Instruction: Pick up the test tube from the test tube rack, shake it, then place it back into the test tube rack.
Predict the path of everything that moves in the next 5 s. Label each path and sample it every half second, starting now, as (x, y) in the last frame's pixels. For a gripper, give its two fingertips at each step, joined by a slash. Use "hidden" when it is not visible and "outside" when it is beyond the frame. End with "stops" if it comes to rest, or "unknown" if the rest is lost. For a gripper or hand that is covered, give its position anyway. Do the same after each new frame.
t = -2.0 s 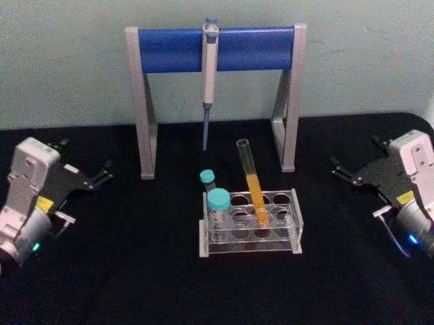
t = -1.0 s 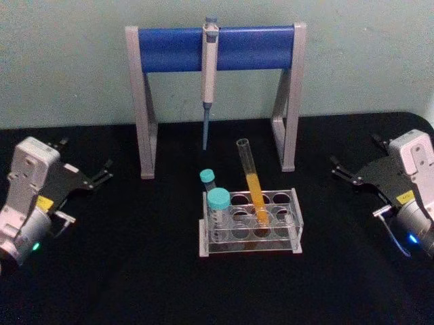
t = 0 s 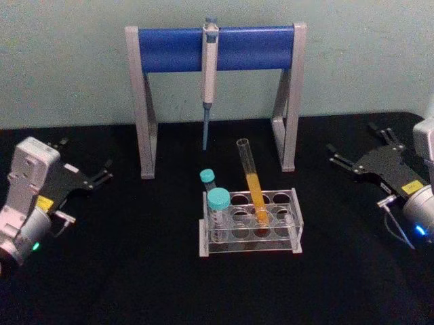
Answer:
right gripper: (329, 147)/(371, 125) (290, 164)/(324, 133) (260, 181)/(290, 147) (248, 183)/(277, 150) (237, 184)/(264, 153) (237, 187)/(264, 156) (239, 185)/(262, 157) (242, 178)/(257, 159) (246, 173)/(252, 165) (246, 173)/(252, 165) (250, 169)/(257, 159)

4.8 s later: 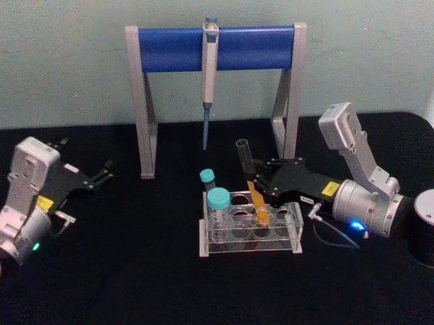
glass test tube with orange liquid: (253, 184) (260, 171) (267, 157) (275, 144) (269, 146) (290, 172) (301, 146) (281, 129) (276, 146) (302, 145) (285, 126)
right gripper: (246, 173)/(252, 165) (257, 162)/(263, 152) (267, 150)/(274, 139) (277, 138)/(285, 127) (271, 142)/(279, 129) (294, 167)/(300, 154) (302, 141)/(309, 128) (281, 124)/(290, 112) (280, 141)/(287, 127) (304, 139)/(311, 126) (287, 120)/(294, 108)

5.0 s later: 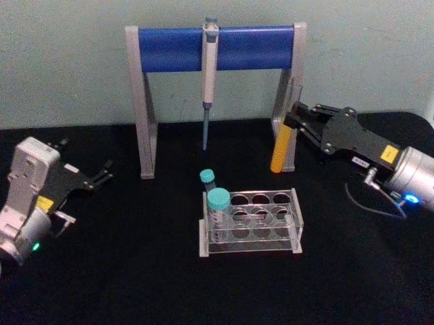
glass test tube with orange liquid: (285, 126) (287, 141) (289, 156) (289, 141) (288, 132) (280, 148) (285, 154) (283, 151) (272, 154) (264, 162) (263, 173)
right gripper: (287, 120)/(294, 108) (289, 134)/(296, 122) (292, 149)/(298, 136) (291, 134)/(297, 121) (289, 125)/(296, 113) (283, 143)/(289, 129) (288, 148)/(294, 135) (286, 146)/(292, 133) (275, 148)/(280, 136) (265, 155)/(270, 144) (262, 165)/(267, 154)

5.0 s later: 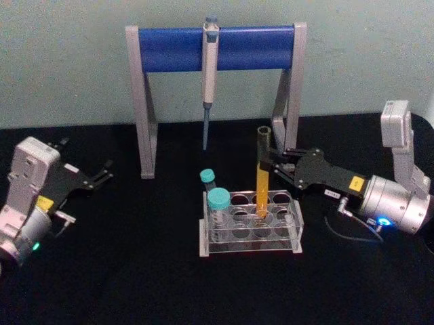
glass test tube with orange liquid: (263, 173) (260, 181) (260, 186) (260, 189) (260, 189) (256, 185) stops
right gripper: (262, 165)/(267, 154) (260, 173)/(264, 163) (260, 178)/(264, 168) (260, 182)/(264, 172) (260, 182)/(264, 171) (258, 179)/(270, 162) (271, 159)/(291, 141) (283, 139)/(311, 120) (301, 127)/(337, 108) (317, 149)/(358, 133) (318, 158)/(359, 142)

